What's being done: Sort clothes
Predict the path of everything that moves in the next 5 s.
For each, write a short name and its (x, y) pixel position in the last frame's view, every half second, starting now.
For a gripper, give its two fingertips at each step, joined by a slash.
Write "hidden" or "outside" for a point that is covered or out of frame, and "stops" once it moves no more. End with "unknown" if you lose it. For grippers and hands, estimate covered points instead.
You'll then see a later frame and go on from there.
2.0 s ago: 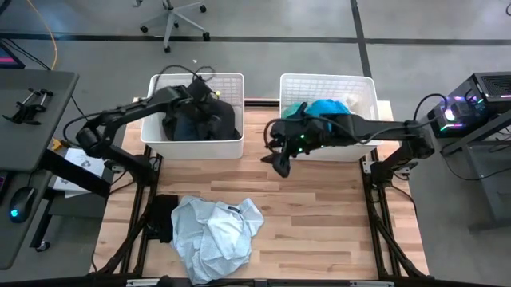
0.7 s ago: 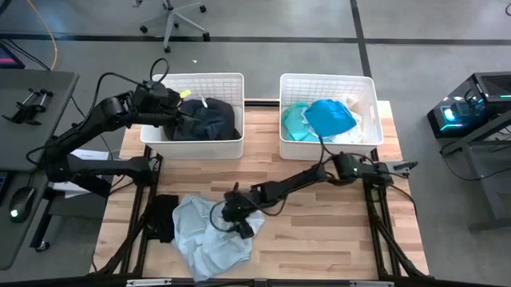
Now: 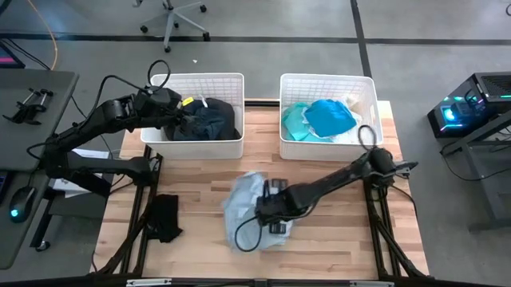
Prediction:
light blue shirt: (255, 212) (255, 186) (322, 128) (342, 109) (332, 115) (323, 119) stops
robot's left gripper: (192, 113)/(199, 118) (198, 119)/(203, 126) (196, 116)/(202, 124) (196, 107)/(202, 113) (195, 108)/(202, 114) (194, 110)/(201, 115) (196, 113)/(203, 118) (202, 126)/(207, 132) (192, 174)/(199, 178) (167, 208)/(174, 213) (173, 214)/(176, 215)
robot's right gripper: (270, 208)/(270, 207) (266, 177)/(267, 176) (323, 84)/(324, 84) (325, 124)/(326, 123) (318, 132)/(325, 129) (322, 104)/(333, 101) (308, 118)/(318, 113) (307, 99)/(315, 94) (304, 103)/(311, 97) (296, 110)/(304, 103) (296, 110)/(304, 103)

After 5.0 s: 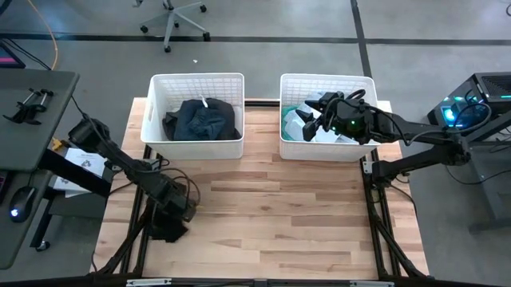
small black garment: (167, 222) (219, 199) (200, 97) (206, 111) (209, 120) stops
robot's left gripper: (173, 214)/(176, 215) (213, 196)/(213, 196) (199, 99)/(199, 99) (197, 126)/(197, 126) (199, 113)/(204, 116) (202, 109)/(208, 112) (206, 111)/(211, 114) (197, 88)/(202, 91) (193, 86)/(199, 88) stops
robot's right gripper: (296, 110)/(304, 103) (296, 109)/(304, 102) (292, 108)/(298, 102) (287, 119)/(293, 113) (283, 128)/(288, 121) (283, 127)/(289, 121) (299, 129)/(306, 123) (324, 168)/(322, 157) (350, 170)/(348, 168) (331, 176)/(331, 176) (321, 161)/(321, 161)

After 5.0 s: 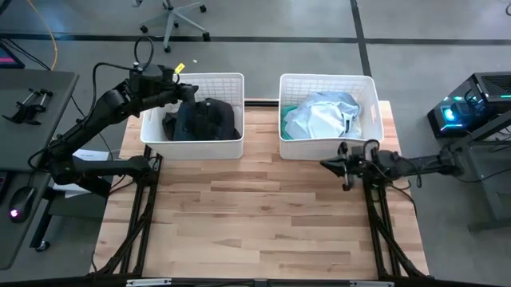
robot's left gripper: (192, 86)/(198, 87) (192, 85)/(198, 88) (192, 85)/(198, 88) (203, 100)/(205, 104) (213, 125)/(212, 130) (209, 133)/(207, 138) (182, 139)/(180, 146) (190, 148)/(188, 154) (191, 169)/(190, 176) (197, 173)/(195, 179) (201, 165)/(200, 172)
robot's right gripper: (321, 161)/(321, 161) (319, 175)/(319, 175) (324, 172)/(324, 172) stops

